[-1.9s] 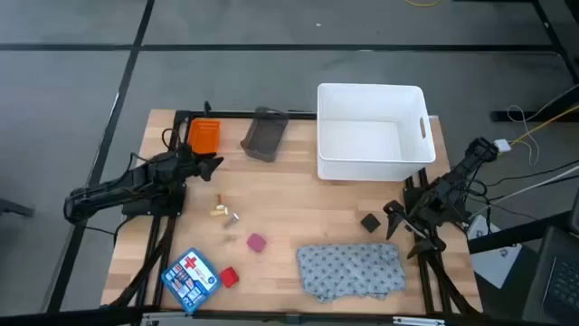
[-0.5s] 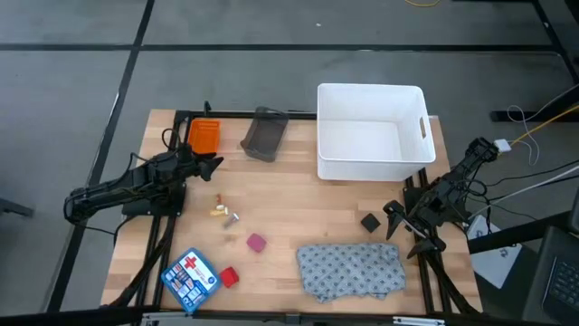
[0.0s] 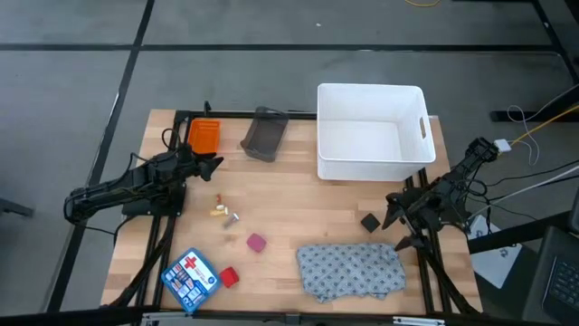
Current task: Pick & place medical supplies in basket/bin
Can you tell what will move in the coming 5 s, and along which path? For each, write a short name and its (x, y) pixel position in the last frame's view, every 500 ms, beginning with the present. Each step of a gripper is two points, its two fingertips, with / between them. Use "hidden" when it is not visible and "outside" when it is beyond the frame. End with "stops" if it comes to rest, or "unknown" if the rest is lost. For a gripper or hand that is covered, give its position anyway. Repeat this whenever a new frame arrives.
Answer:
robot's left gripper: (215, 155)/(222, 159) (215, 155)/(222, 159) (215, 145)/(221, 149) (214, 140)/(220, 146) (209, 136)/(216, 141) (198, 130)/(208, 134) (210, 138)/(219, 147) (210, 136)/(217, 148) (209, 136)/(216, 147) (220, 147)/(224, 159) (236, 179)/(236, 185)
robot's right gripper: (396, 250)/(383, 229) (389, 242)/(380, 219) (394, 241)/(386, 216) (394, 212)/(390, 185) (387, 199)/(386, 173) (391, 202)/(387, 176) (391, 199)/(387, 174) (390, 198)/(385, 174) (387, 191)/(383, 169) (383, 185)/(383, 165) (377, 176)/(378, 174)

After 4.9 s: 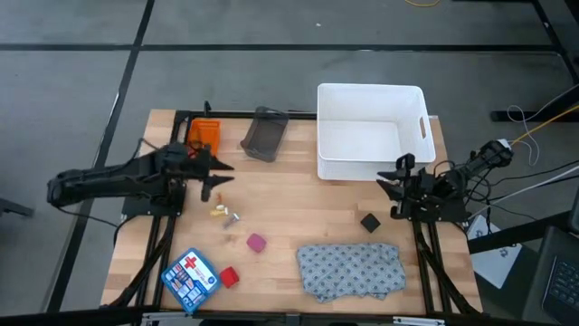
grey vial with white cap: (231, 220) (231, 220) hidden hidden hidden hidden hidden hidden hidden hidden (190, 125)
robot's left gripper: (234, 172)/(235, 179) (239, 198)/(239, 201) (235, 203)/(240, 212) (237, 211)/(243, 221) (230, 210)/(237, 220) (232, 212)/(238, 221) (234, 215)/(238, 221) (240, 203)/(242, 206) (215, 150)/(218, 153) (191, 131)/(195, 133) (191, 122)/(194, 124)

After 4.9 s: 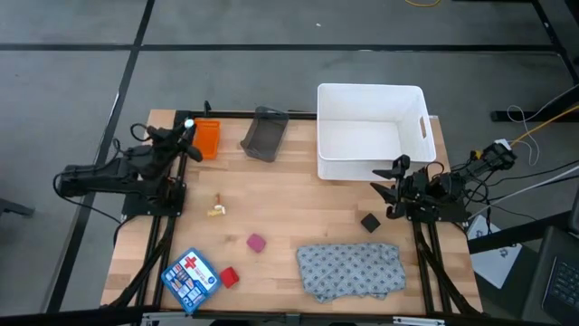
grey vial with white cap: (189, 125) (193, 123) (197, 122) (202, 126) hidden hidden hidden hidden (198, 139) stops
robot's left gripper: (191, 123)/(195, 125) (194, 122)/(197, 123) (198, 121)/(201, 122) (198, 124)/(202, 124) (195, 125)/(200, 126) (192, 124)/(203, 127) (204, 111)/(213, 115) (221, 122)/(226, 133) (238, 171)/(236, 182) (236, 196)/(236, 207) (227, 211)/(229, 221)

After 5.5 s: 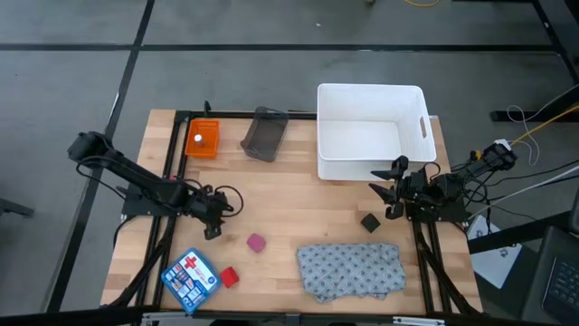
yellow vial with white cap: hidden hidden hidden hidden hidden hidden hidden (200, 145) (195, 136) (199, 134) (201, 132)
robot's left gripper: (223, 211)/(225, 221) (219, 199)/(223, 209) (212, 200)/(217, 209) (212, 198)/(218, 207) (211, 197)/(215, 203) (222, 197)/(224, 200) (229, 165)/(231, 170) (203, 139)/(206, 143) (198, 131)/(202, 134) stops

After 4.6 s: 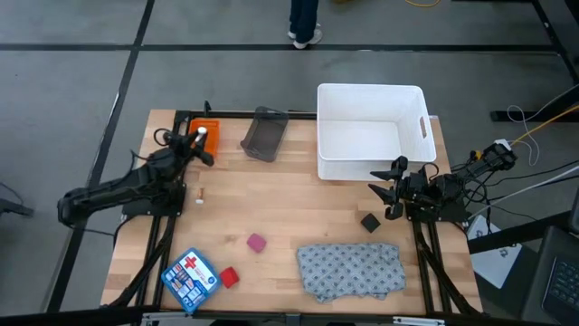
robot's left gripper: (201, 130)/(205, 132) (201, 129)/(205, 131) (204, 129)/(207, 130) (203, 130)/(207, 132) (200, 129)/(210, 132) (214, 132)/(220, 136) (219, 159)/(225, 163) (216, 178)/(223, 182) (204, 182)/(211, 187) (204, 186)/(212, 192) (203, 188)/(212, 194)

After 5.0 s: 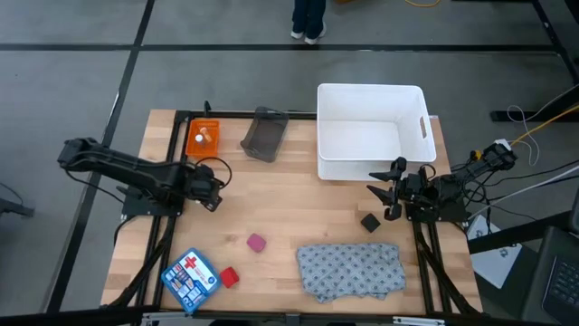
small amber dropper bottle: (199, 196) hidden hidden hidden hidden hidden (198, 121) (203, 123) (202, 125) (204, 128) hidden
robot's left gripper: (203, 188)/(212, 194) (201, 188)/(210, 194) (206, 192)/(213, 197) (215, 191)/(218, 193) (228, 169)/(230, 171) (213, 129)/(216, 132) (206, 116)/(209, 118) (203, 120)/(207, 121) (200, 122)/(203, 123) (202, 126)/(205, 126) (201, 127)/(205, 128)

